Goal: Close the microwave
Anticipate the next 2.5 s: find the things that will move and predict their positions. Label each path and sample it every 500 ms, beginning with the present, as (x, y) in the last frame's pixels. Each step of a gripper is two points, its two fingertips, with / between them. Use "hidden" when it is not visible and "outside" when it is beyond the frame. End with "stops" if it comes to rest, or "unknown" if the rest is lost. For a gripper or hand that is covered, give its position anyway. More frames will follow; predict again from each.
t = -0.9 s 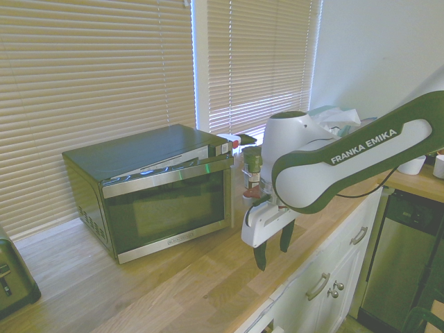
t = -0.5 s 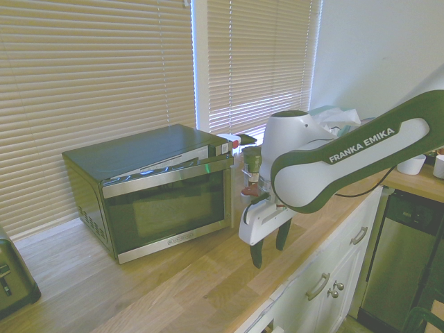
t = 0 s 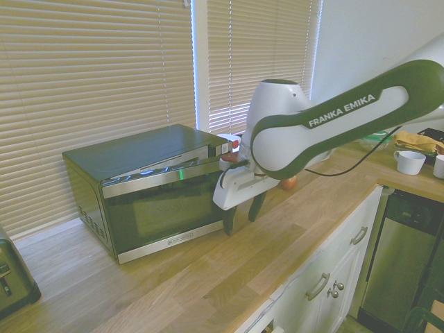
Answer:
microwave door: (171, 207) (170, 206) (167, 202) (163, 200) stops
robot gripper: (229, 235)/(252, 221) (199, 211)/(224, 201) (177, 191)/(205, 184) (171, 190)/(197, 184) (191, 203)/(216, 195) (220, 219)/(245, 210)

